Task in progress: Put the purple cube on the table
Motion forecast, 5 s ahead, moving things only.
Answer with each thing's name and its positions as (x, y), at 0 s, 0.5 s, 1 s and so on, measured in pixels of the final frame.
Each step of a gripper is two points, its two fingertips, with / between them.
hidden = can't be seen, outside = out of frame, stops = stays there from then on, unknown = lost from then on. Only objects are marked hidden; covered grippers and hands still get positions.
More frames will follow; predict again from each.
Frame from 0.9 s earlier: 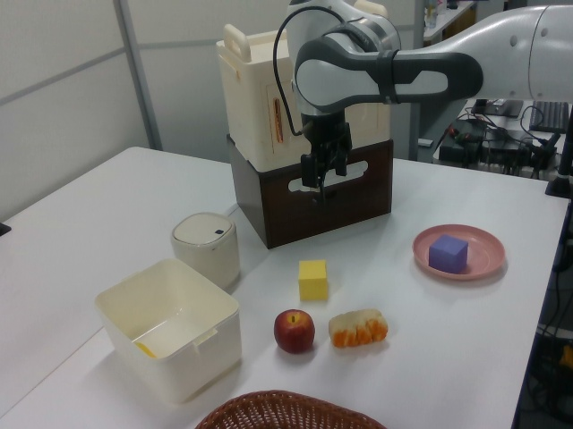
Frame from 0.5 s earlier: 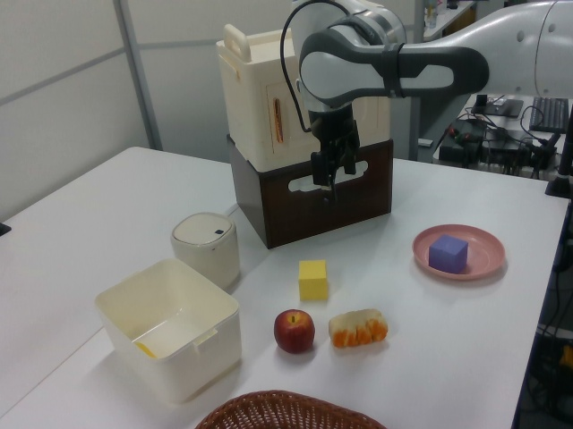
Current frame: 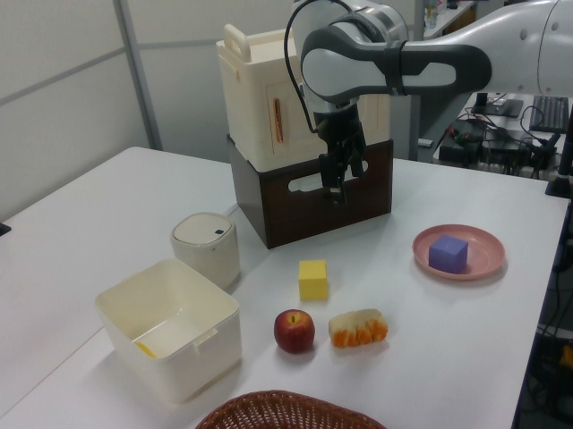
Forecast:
purple cube: (448, 254) (448, 254) (448, 254) (448, 254) (448, 254) (448, 254) (448, 254) (448, 254) (448, 255) (438, 239) (398, 248)
gripper: (358, 176)/(342, 200) (380, 167)/(363, 190) (410, 181)/(391, 202) (436, 203)/(420, 224) (447, 217)/(432, 238) (454, 225)/(440, 247) (458, 230)/(444, 252) (459, 237)/(447, 257) (457, 243)/(450, 255) (447, 225)/(440, 237) (407, 233)/(399, 245)

